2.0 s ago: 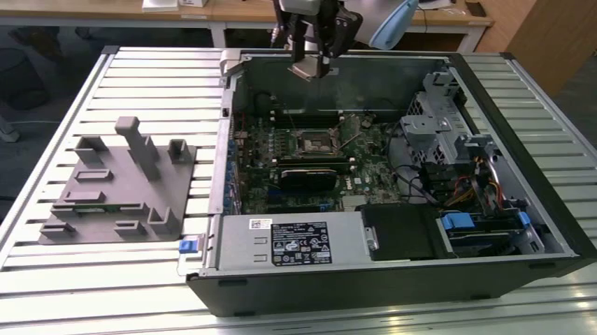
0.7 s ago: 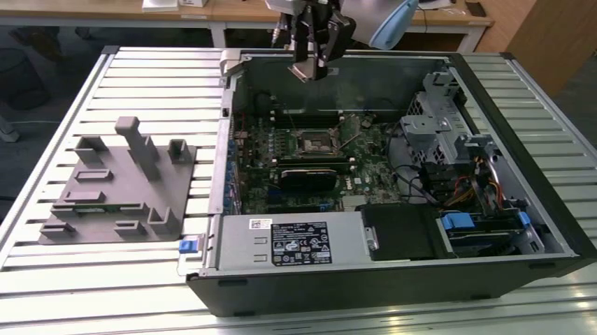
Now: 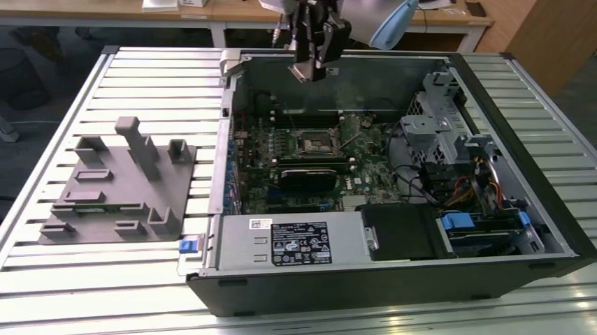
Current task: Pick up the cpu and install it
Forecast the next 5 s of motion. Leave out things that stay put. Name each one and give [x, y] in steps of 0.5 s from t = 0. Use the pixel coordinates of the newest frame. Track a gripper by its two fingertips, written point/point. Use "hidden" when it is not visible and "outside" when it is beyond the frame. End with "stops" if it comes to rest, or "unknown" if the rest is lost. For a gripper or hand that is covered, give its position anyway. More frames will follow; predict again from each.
gripper: [315, 88]/[302, 73] [314, 89]/[303, 73] [313, 90]/[304, 73] [312, 91]/[305, 74] [310, 93]/[306, 75] [309, 94]/[306, 77] [309, 95]/[307, 78] [309, 96]/[307, 79] stops

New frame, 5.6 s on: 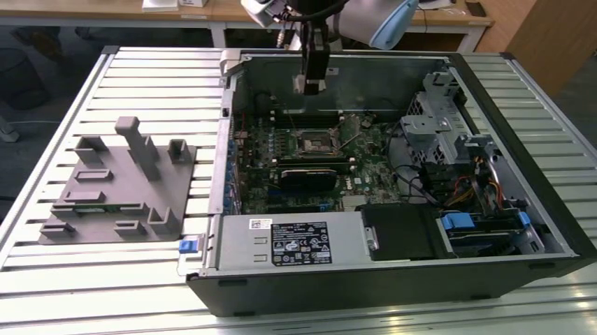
square silver CPU chip: [310, 84] [311, 87] [313, 89] [314, 92] [315, 95] [316, 99] [317, 102] [317, 105] [317, 108] [318, 112] [318, 115]
gripper: [310, 102]/[308, 85] [309, 103]/[307, 86] [311, 105]/[309, 88] [314, 108]/[312, 91] [315, 111]/[313, 94] [318, 114]/[316, 98] [318, 118]/[316, 101] [318, 120]/[316, 104] [318, 123]/[316, 106] [318, 126]/[316, 109] [318, 129]/[316, 113]

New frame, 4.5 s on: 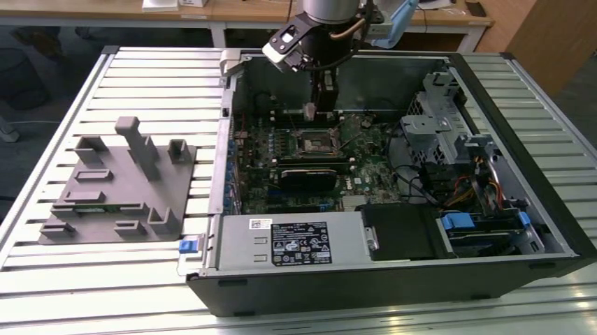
square silver CPU chip: [318, 112] [318, 115] [318, 118] [318, 121] [318, 123] [317, 126] [317, 128] [317, 131] [317, 134] stops
gripper: [318, 126]/[316, 109] [318, 129]/[316, 113] [318, 132]/[316, 116] [318, 135]/[315, 119] [317, 138]/[315, 122] [317, 139]/[315, 123] [318, 141]/[316, 125] [318, 144]/[315, 128] [318, 146]/[315, 130] stops

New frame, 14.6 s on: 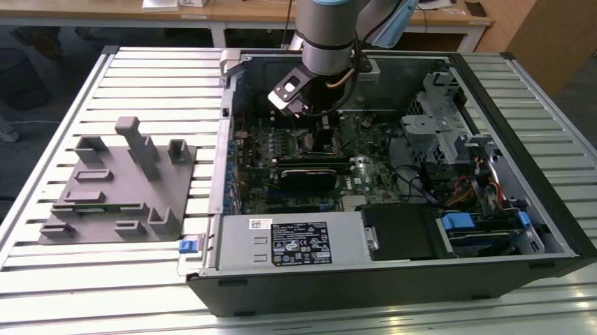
gripper: [317, 153]/[314, 137] [317, 154]/[315, 138] [317, 154]/[315, 138] [318, 155]/[314, 136] [318, 155]/[314, 136] [318, 154]/[314, 136] [318, 153]/[315, 135] [317, 148]/[315, 138] [317, 145]/[316, 140] [317, 141]/[317, 141] [317, 140]/[317, 139]

